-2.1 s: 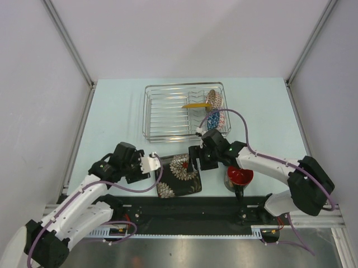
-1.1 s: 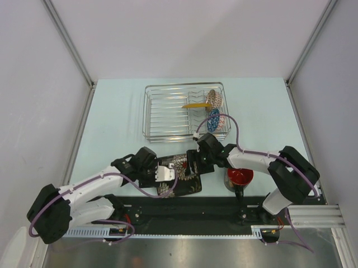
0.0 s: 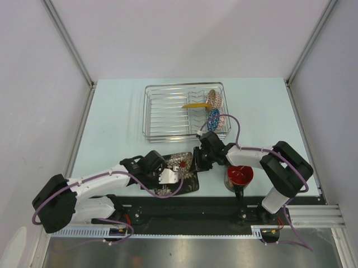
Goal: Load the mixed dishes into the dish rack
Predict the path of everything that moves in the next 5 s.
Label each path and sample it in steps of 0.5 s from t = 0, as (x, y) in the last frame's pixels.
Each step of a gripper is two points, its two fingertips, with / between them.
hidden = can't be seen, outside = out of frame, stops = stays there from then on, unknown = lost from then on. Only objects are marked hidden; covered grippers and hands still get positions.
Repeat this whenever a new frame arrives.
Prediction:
black floral square plate: (176, 174) (174, 173) (178, 153) (180, 116) (189, 109) (195, 112) (198, 112) (195, 109) (194, 109) (195, 112) (196, 114)
robot's left gripper: (151, 170)/(151, 184) (149, 150)/(152, 166) (127, 147)/(135, 161) (129, 148)/(137, 162) stops
robot's right gripper: (189, 171)/(191, 171) (188, 163)/(188, 163) (189, 141)/(189, 141) (190, 92)/(190, 92) (195, 97)/(195, 97) (202, 97)/(202, 97) (203, 97)/(203, 97) (196, 98)/(196, 98) (194, 98)/(194, 98) (197, 101)/(197, 101) (198, 102)/(198, 102)

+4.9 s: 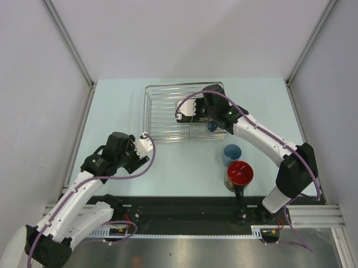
black floral square plate: (197, 113) (192, 115) (190, 116) (190, 120) (189, 124) (188, 124) (188, 124) (187, 124) (184, 118) (182, 114) (180, 110)
robot's right gripper: (199, 102)/(199, 102) (192, 105)/(192, 105) (189, 106)/(189, 106) (194, 119)/(196, 112) (196, 116)/(205, 96) (199, 121)/(208, 102) (183, 136)/(185, 115) (185, 137)/(187, 117) (186, 114)/(187, 111) (187, 114)/(188, 111) (187, 106)/(187, 104)

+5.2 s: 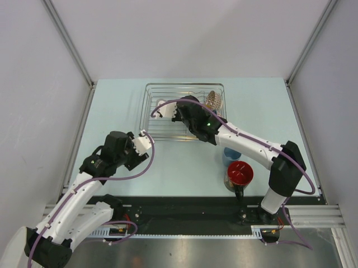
black floral square plate: (180, 109) (181, 107) (186, 106) (189, 105) (191, 103) (186, 107) (184, 110) (187, 110) (190, 110) (191, 111) (192, 113)
robot's right gripper: (187, 103)/(187, 101) (188, 98)/(188, 97) (196, 99)/(196, 98) (196, 100)/(196, 99) (195, 100)/(195, 98) (191, 101)/(191, 99) (188, 102)/(188, 101) (189, 102)/(188, 101) (189, 104)/(189, 103) (190, 107)/(191, 103) (193, 120)/(198, 101)

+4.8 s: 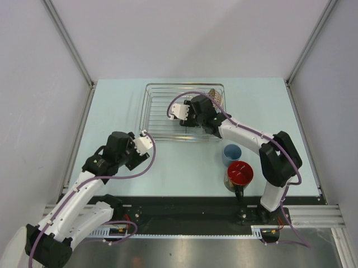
light blue cup: (232, 155) (232, 155) (232, 155) (232, 155) (232, 155) (232, 155) (213, 145) (182, 119) (170, 120) (163, 120) (161, 121)
robot's left gripper: (128, 145)/(138, 158) (128, 145)/(138, 158) (128, 138)/(138, 150) (128, 137)/(139, 149) (128, 137)/(138, 149) (127, 139)/(138, 150) (131, 132)/(146, 144) (145, 125)/(154, 132) (152, 121)/(152, 125) (155, 122)/(155, 126) (160, 122)/(162, 126)
robot's right gripper: (192, 118)/(195, 106) (194, 114)/(204, 96) (229, 125)/(247, 125) (220, 145)/(236, 144) (218, 153)/(229, 151) (222, 157)/(224, 157) (209, 146)/(209, 146) (184, 113)/(184, 113) (173, 116)/(173, 116) (168, 115)/(168, 115) (166, 116)/(166, 116)

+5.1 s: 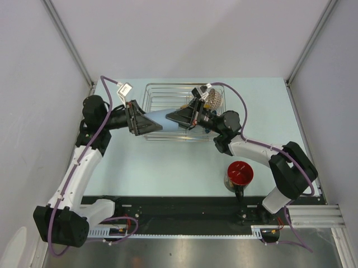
light blue cup: (161, 121) (158, 109) (150, 88) (156, 98) (158, 106) (159, 109) stops
robot's left gripper: (161, 123)/(162, 126) (153, 112)/(159, 117) (138, 90)/(150, 95) (150, 93)/(160, 100) (151, 103)/(160, 109) (152, 105)/(164, 114) (148, 103)/(161, 113) (141, 98)/(156, 109) (140, 118)/(155, 129) (146, 122)/(160, 132) (133, 118)/(149, 125)
robot's right gripper: (166, 116)/(166, 116) (173, 111)/(171, 114) (201, 112)/(204, 113) (208, 125)/(213, 125) (211, 127)/(216, 127) (214, 132)/(221, 132) (211, 159)/(226, 158) (219, 176)/(234, 174) (225, 176)/(239, 174) (226, 175)/(234, 174) (227, 175)/(229, 175)

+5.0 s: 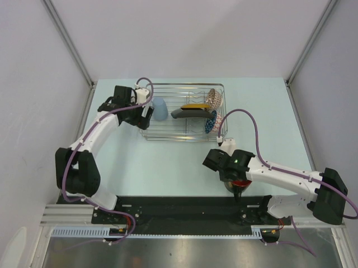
black floral square plate: (192, 113) (192, 113) (192, 115) (189, 120) (190, 125) (191, 129) stops
light blue cup: (159, 109) (159, 109) (159, 111) (156, 118) (156, 123) (156, 127) stops
black skull mug with red interior: (238, 179) (238, 179) (238, 179) (236, 179) (226, 181) (215, 183) (203, 173) (191, 149) (180, 125) (169, 102) (165, 100)
wire dish rack: (184, 112) (184, 112) (184, 114) (181, 119) (182, 123) (183, 128) stops
yellow plate: (195, 106) (195, 106) (195, 107) (191, 112) (192, 116) (193, 120) stops
brown patterned bowl: (214, 99) (214, 99) (213, 99) (208, 102) (209, 106) (209, 109) (210, 111) (210, 111) (210, 111) (210, 111) hidden
blue and pink patterned bowl: (214, 122) (214, 122) (213, 122) (212, 125) (213, 129) (214, 134) stops
robot's left gripper: (133, 118)/(149, 125) (134, 123)/(149, 130) (138, 128)/(146, 132) (139, 138)/(146, 143) (138, 142)/(145, 147) (138, 135)/(150, 147) (137, 120)/(151, 133) (142, 107)/(153, 119) (151, 122)/(154, 126) (160, 120)/(163, 124) (161, 121)/(166, 124)
robot's right gripper: (227, 175)/(229, 175) (227, 175)/(228, 175) (227, 175)/(228, 175) (226, 175)/(228, 175) (223, 178)/(224, 177) (211, 179)/(212, 179) (200, 165)/(200, 165) (182, 114)/(182, 114) (184, 98)/(184, 98) (179, 95)/(179, 95) (177, 96)/(177, 96)

